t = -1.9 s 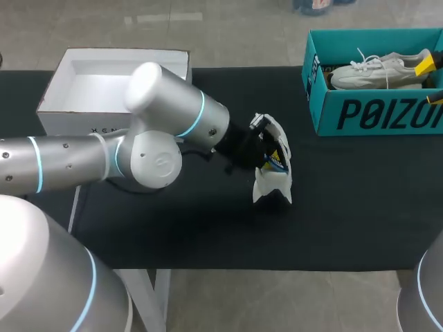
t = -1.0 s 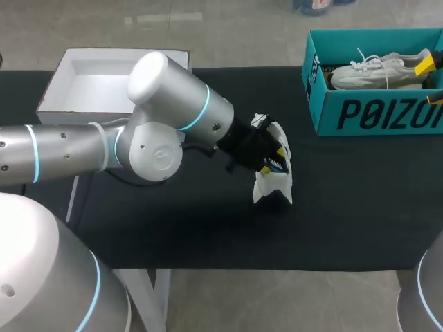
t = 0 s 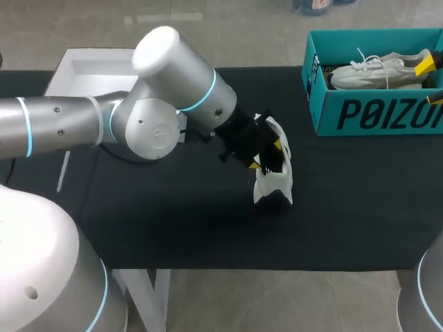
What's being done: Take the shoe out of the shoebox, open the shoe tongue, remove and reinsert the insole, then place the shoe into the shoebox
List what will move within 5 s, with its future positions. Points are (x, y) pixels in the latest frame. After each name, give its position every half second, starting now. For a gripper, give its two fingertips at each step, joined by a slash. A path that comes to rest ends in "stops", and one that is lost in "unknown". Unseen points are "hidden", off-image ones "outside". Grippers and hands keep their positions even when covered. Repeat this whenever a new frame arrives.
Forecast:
robot's left gripper: (277, 149)/(260, 166) (271, 165)/(271, 165) (266, 171)/(266, 171) (270, 187)/(270, 187) (279, 183)/(279, 183) (278, 168)/(278, 168) (281, 154)/(265, 158) (285, 147)/(254, 154) (281, 117)/(253, 128) (269, 122)/(262, 124) (267, 141)/(267, 141)

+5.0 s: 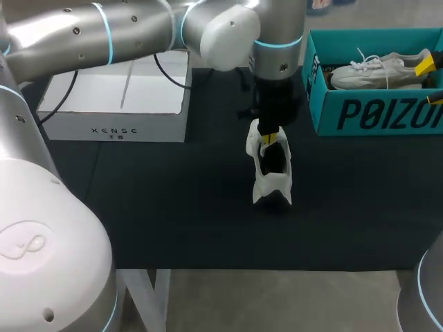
robot's left gripper: (267, 141)/(267, 141) (271, 126)/(271, 126) (271, 146)/(271, 146) (276, 134)/(276, 134) (274, 137)/(274, 137) (275, 150)/(275, 150) (290, 151)/(290, 151) (287, 154)/(289, 166) (274, 174)/(275, 192) (273, 193)/(273, 205) (274, 194)/(273, 198)

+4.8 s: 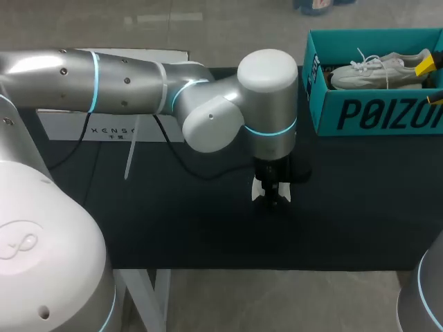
white sneaker with black stripes: (269, 159) (272, 145) (274, 132) (277, 118) (265, 115) (253, 111) (244, 111) (191, 99) (138, 77) (127, 70) (116, 64)
black insole: hidden hidden hidden (274, 125) (262, 121) (250, 117) (241, 118) (188, 105) (136, 83) (126, 77) (115, 71)
robot's left gripper: (273, 198)/(272, 203) (256, 181)/(253, 184) (246, 174)/(241, 177) (222, 139)/(217, 141) (192, 129)/(186, 131) (189, 130)/(184, 132) (183, 130)/(178, 132) (132, 110)/(126, 111) (80, 83)/(75, 83) (50, 63)/(45, 63) (51, 57)/(46, 56)

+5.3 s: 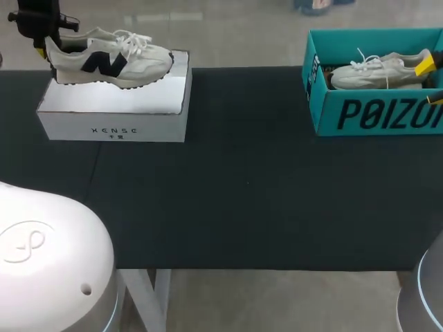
white sneaker with black stripes: (110, 60) (114, 73) (118, 87) (121, 99) (120, 105) stops
black insole: (109, 68) (113, 81) (116, 93) (119, 105) (119, 111) stops
robot's left gripper: (52, 58)/(47, 57) (50, 64)/(45, 63) (62, 80)/(57, 79) (70, 96)/(65, 96) (84, 87)/(59, 84) (82, 61)/(48, 64) (97, 57)/(62, 61) (104, 51)/(69, 58) stops
robot's right gripper: (415, 75)/(427, 99) (415, 75)/(427, 99) (415, 75)/(427, 99) (415, 75)/(427, 99) (415, 75)/(427, 99) (416, 74)/(428, 96) (420, 60)/(442, 68) (416, 54)/(439, 61) (425, 45)/outside (422, 41)/outside (417, 43)/outside

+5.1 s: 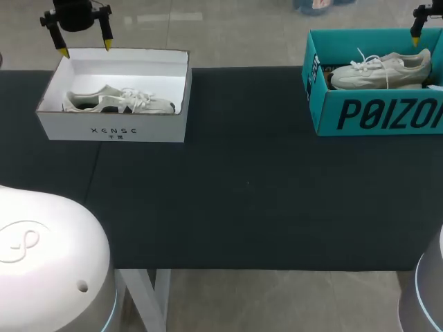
plain white sneaker: (381, 73) (381, 73) (381, 73) (381, 73) (381, 74) (383, 69) (391, 48) (395, 28) (389, 28) (381, 33) (353, 48)
robot's right gripper: (416, 44)/outside (418, 50)/(440, 51) (420, 57)/(436, 56) (417, 63)/(435, 63) (415, 71)/(432, 71) (426, 72)/(430, 71) (433, 55)/(437, 56) (438, 33)/(442, 34) (440, 34)/outside (431, 24)/(436, 22) (408, 37)/(413, 35)

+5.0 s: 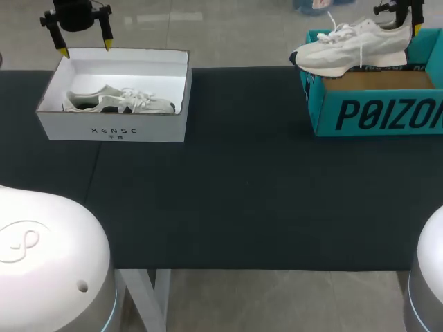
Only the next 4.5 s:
plain white sneaker: (353, 48) (334, 61) (305, 99) (296, 107) (287, 114) (274, 107) (264, 112) (253, 139) (243, 164) (241, 176)
robot's right gripper: (408, 37)/(413, 35) (392, 52)/(397, 50) (364, 85)/(369, 84) (348, 98)/(353, 97) (346, 98)/(351, 97) (325, 102)/(330, 102) (324, 120)/(329, 120) (314, 141)/(319, 141) (300, 161)/(305, 160) (299, 169)/(304, 169)

